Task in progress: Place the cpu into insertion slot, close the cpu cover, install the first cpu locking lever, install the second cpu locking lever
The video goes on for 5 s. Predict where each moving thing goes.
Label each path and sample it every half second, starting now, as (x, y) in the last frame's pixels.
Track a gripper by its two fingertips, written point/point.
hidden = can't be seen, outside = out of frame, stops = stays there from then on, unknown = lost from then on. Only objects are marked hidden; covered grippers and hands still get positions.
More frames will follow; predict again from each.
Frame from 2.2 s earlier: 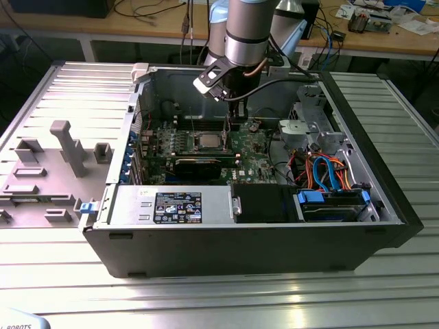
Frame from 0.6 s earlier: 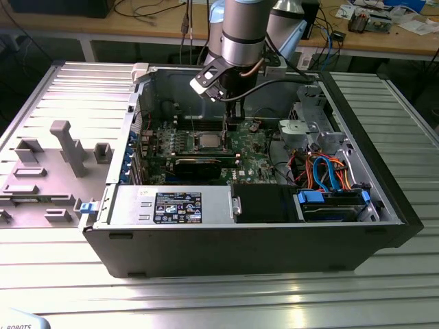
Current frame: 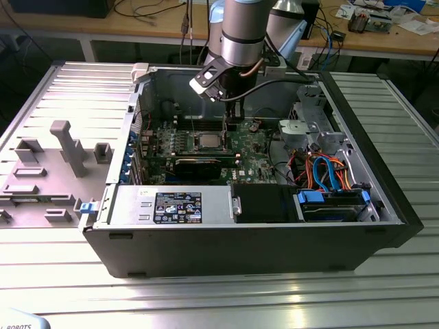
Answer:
metal CPU socket cover: (225, 132) (224, 132) (224, 132) (223, 132) (217, 135) (210, 139) stops
gripper: (231, 130)/(231, 130) (229, 130)/(229, 129) (228, 130)/(228, 129) (227, 130)/(227, 129) (226, 130)/(226, 129) (226, 130)/(225, 129) (225, 130)/(225, 129) (225, 130)/(225, 130) (225, 130)/(225, 130) (221, 130)/(221, 130) (218, 132)/(218, 131)

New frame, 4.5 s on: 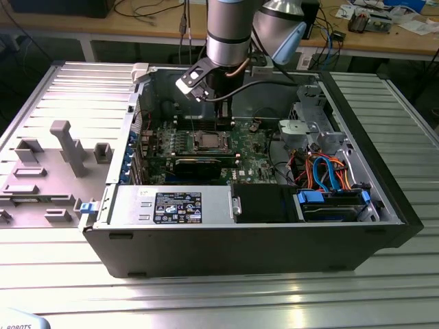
gripper: (221, 130)/(221, 130) (218, 132)/(218, 131) (212, 133)/(212, 133) (204, 135)/(204, 135) (200, 137)/(200, 137) stops

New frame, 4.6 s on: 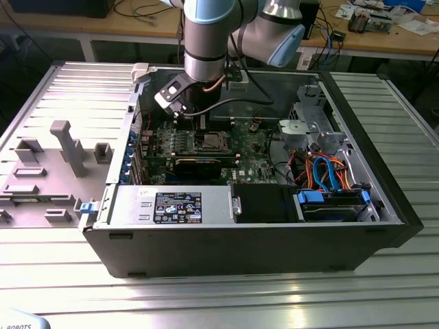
gripper: (199, 140)/(199, 140) (199, 140)/(199, 140) (200, 140)/(200, 140) (205, 140)/(205, 140) (211, 140)/(211, 140) stops

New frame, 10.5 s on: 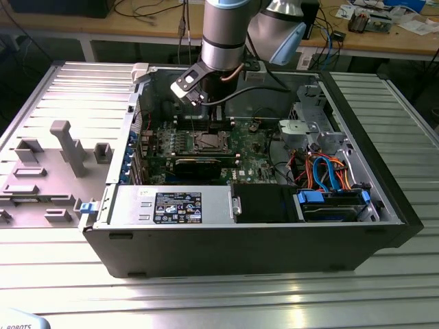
gripper: (213, 133)/(213, 133) (213, 132)/(213, 131) (213, 129)/(213, 129) (213, 127)/(213, 127) (213, 127)/(213, 127) (213, 126)/(213, 125) (213, 122)/(213, 122) stops

